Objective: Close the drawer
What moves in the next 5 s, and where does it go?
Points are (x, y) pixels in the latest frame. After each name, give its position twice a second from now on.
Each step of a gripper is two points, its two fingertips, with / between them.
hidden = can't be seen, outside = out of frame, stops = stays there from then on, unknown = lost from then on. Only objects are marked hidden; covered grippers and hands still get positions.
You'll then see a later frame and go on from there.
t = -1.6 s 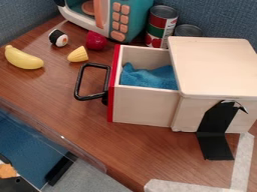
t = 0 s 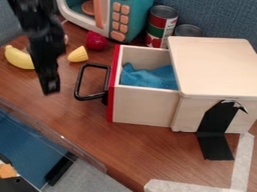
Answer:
wooden drawer with red front: (142, 86) (142, 86) (142, 86) (142, 86) (142, 86) (142, 86) (142, 86) (144, 86) (151, 87) (167, 89) (186, 90)
black robot gripper: (52, 93)/(45, 79) (49, 103)/(47, 84) (61, 99)/(56, 79) (66, 99)/(60, 80) (62, 98)/(56, 79) (60, 95)/(53, 76) (60, 102)/(54, 81) (68, 110)/(60, 90) (79, 120)/(70, 100) (96, 128)/(86, 108) (121, 129)/(106, 110)

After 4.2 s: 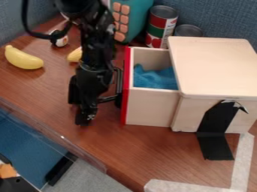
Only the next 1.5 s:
wooden drawer with red front: (155, 87) (175, 89) (194, 91) (202, 91)
black robot gripper: (82, 124)/(74, 104) (105, 129)/(94, 109) (131, 128)/(115, 110) (143, 130)/(124, 116)

